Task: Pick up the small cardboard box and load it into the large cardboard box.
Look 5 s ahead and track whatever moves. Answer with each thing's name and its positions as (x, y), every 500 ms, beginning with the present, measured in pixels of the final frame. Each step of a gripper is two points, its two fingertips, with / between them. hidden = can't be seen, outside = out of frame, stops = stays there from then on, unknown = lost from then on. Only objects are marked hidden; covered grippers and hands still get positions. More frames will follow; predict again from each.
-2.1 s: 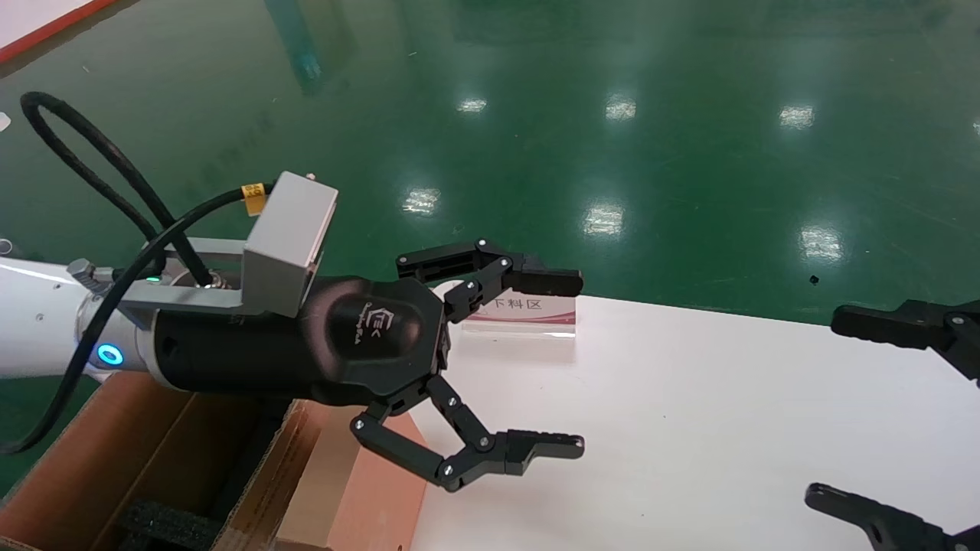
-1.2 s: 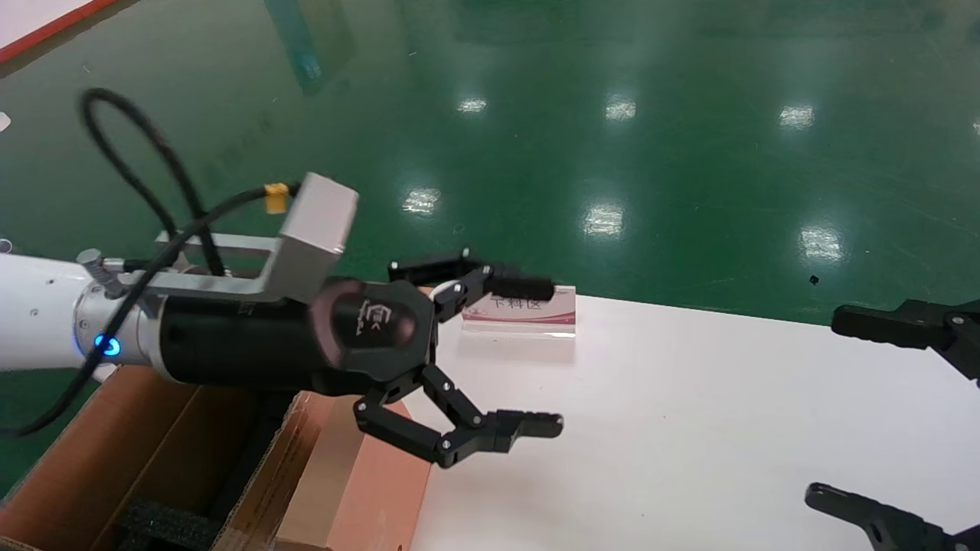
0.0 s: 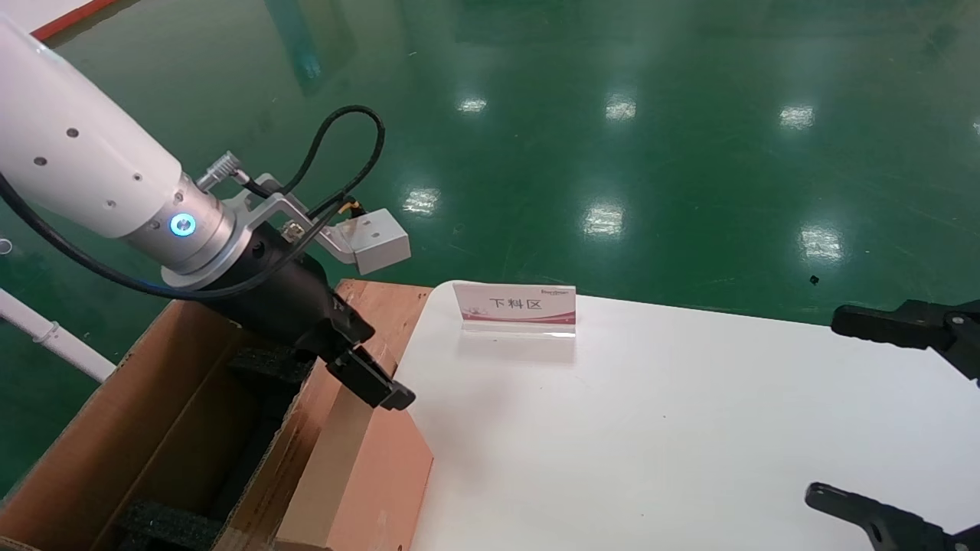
small cardboard box: (358, 482) (358, 482) (358, 482) (358, 482) (358, 482) (358, 482) (358, 482) (358, 482) (356, 483) (357, 480) (314, 346)
robot's left gripper: (420, 409)/(397, 350) (393, 456)/(367, 396) (361, 519)/(334, 453) (332, 522)/(303, 456) (329, 533)/(299, 465) (349, 529)/(319, 466) (366, 528)/(337, 469) (370, 529)/(341, 471) (367, 527)/(343, 476) (366, 508)/(352, 479) (368, 341)/(356, 323)
robot's right gripper: (937, 520)/(950, 352) (937, 520)/(950, 352) (937, 520)/(950, 352) (937, 520)/(950, 352) (937, 520)/(950, 351) (937, 520)/(951, 351) (937, 519)/(951, 351) (937, 519)/(951, 351) (929, 507)/(943, 355) (908, 471)/(919, 373) (897, 433)/(902, 399)

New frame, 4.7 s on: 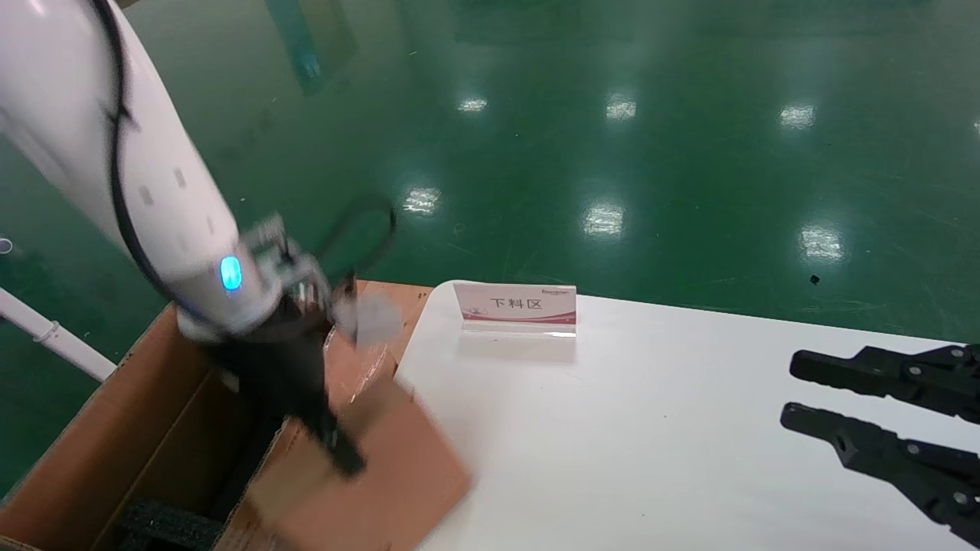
small cardboard box: (358, 478) (285, 259) (171, 248) (113, 364) (132, 414) (133, 433) (115, 433) (115, 424) (120, 414) (126, 404) (129, 414)
robot's left gripper: (372, 463)/(360, 442) (335, 262)/(321, 245) (179, 256)/(160, 239) (118, 375)/(99, 362) (147, 418)/(129, 408) (159, 433)/(141, 424) (138, 433)/(120, 423) (138, 420)/(120, 410) (145, 404)/(127, 394) (148, 405)/(131, 395) (149, 418)/(132, 409)
robot's right gripper: (901, 453)/(910, 384) (897, 424)/(899, 407) (897, 420)/(898, 411) (897, 433)/(902, 399) (909, 473)/(920, 372) (930, 509)/(943, 355) (938, 519)/(951, 351) stops

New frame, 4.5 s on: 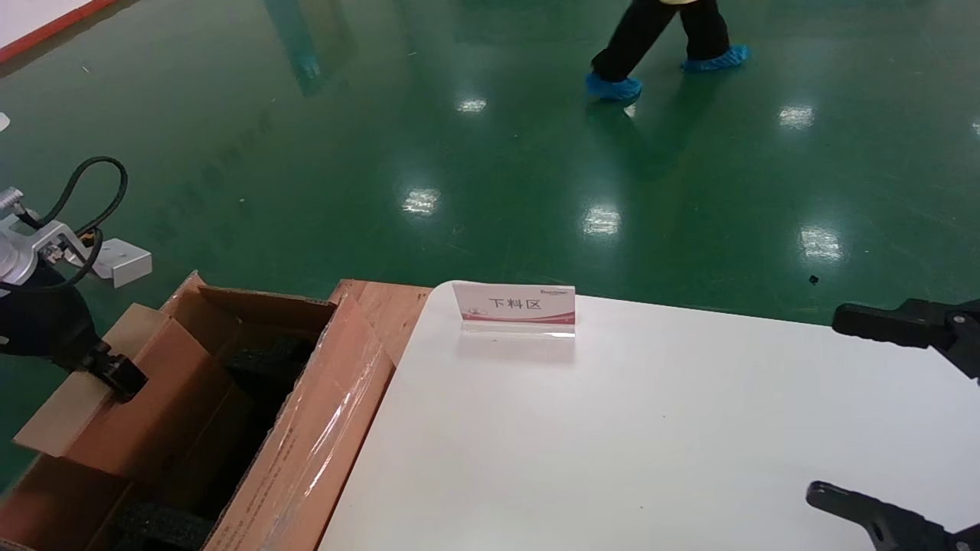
small cardboard box: (126, 404) (129, 414) (132, 423) (135, 433) (134, 439) (135, 446) (178, 455) (219, 462) stops
robot's left gripper: (148, 405)/(131, 395) (149, 418)/(132, 409) (145, 430)/(129, 423) (140, 439)/(125, 433) (135, 447)/(121, 441) (136, 450)/(117, 443) (142, 451)/(107, 438) (210, 379)/(168, 352) (324, 307)/(288, 267) (423, 340)/(397, 288) (548, 420)/(534, 348)

